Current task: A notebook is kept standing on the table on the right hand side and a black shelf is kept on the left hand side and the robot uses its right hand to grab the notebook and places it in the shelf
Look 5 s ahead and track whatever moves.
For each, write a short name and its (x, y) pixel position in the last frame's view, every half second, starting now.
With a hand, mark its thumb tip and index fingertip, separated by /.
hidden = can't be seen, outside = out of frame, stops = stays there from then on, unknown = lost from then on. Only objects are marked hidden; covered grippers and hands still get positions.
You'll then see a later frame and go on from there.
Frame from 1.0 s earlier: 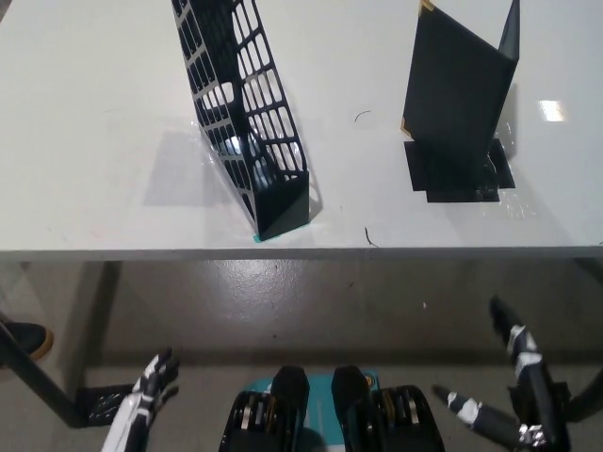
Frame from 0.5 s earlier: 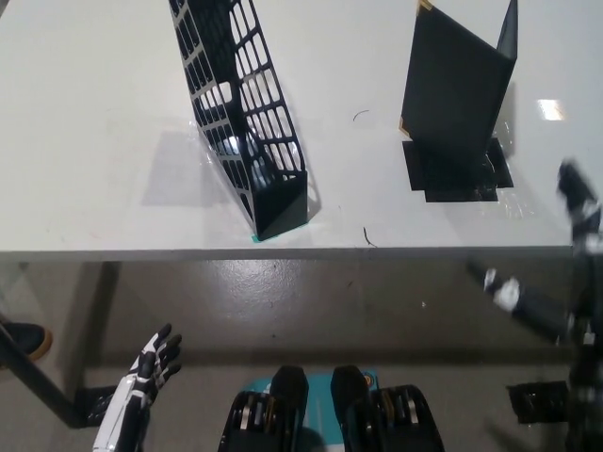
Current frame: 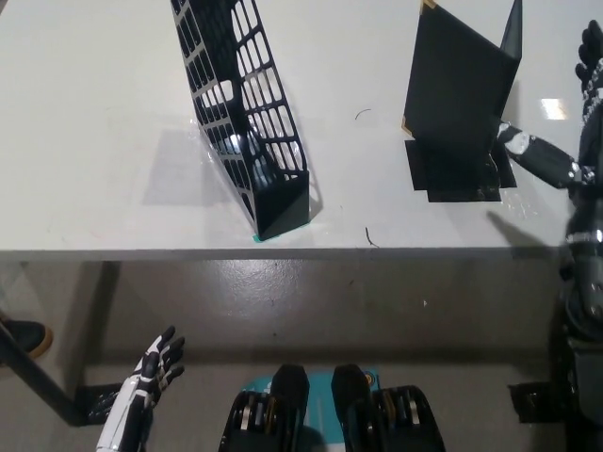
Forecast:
black notebook: (461, 86) (460, 85) (457, 84) (452, 83) (466, 56) (438, 16) (359, 0) (316, 0) (304, 3) (292, 11) (298, 0)
left robot hand: (153, 354)/(173, 327) (152, 362)/(173, 336) (156, 366)/(175, 341) (156, 367)/(176, 343) (155, 368)/(174, 344) (155, 368)/(174, 345) (156, 368)/(175, 345) (160, 368)/(179, 345) (161, 370)/(181, 346) stops
right robot hand: (492, 123)/(594, 21) (466, 119)/(537, 55) (444, 74)/(505, 40) (469, 27)/(514, 16) (484, 12)/(533, 6) (456, 0)/(507, 0) (378, 0)/(424, 0) (324, 0)/(361, 0) (300, 0)/(336, 0) (279, 0)/(315, 0) (288, 0)/(324, 0)

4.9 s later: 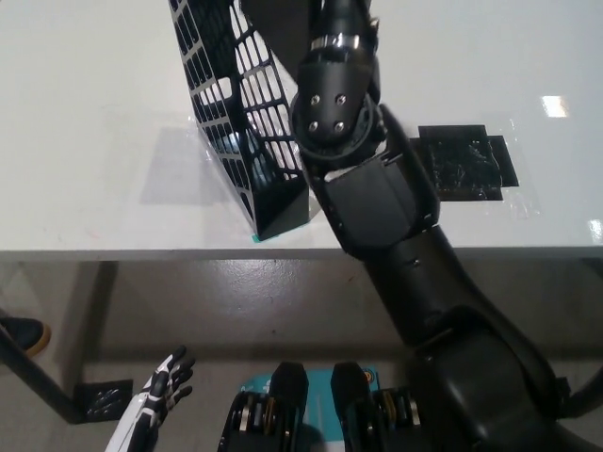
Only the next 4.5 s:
black notebook: (297, 0) (303, 0) (290, 0) (277, 30) (276, 58) (253, 88) (244, 97) stops
left robot hand: (164, 372)/(185, 347) (167, 375)/(187, 350) (168, 377)/(187, 353) (171, 379)/(189, 355) (174, 377)/(193, 354) (186, 376)/(205, 353) (188, 374)/(206, 350) (191, 378)/(207, 354) (191, 380)/(206, 358) (189, 381)/(204, 359)
right robot hand: (287, 0)/(322, 0) (292, 0)/(330, 0) (269, 0)/(305, 0) (251, 0)/(295, 0) (248, 0)/(297, 0) (227, 18)/(281, 0) (166, 33)/(254, 0) (247, 0)/(334, 0) (383, 16)/(516, 0) (466, 363)/(562, 247)

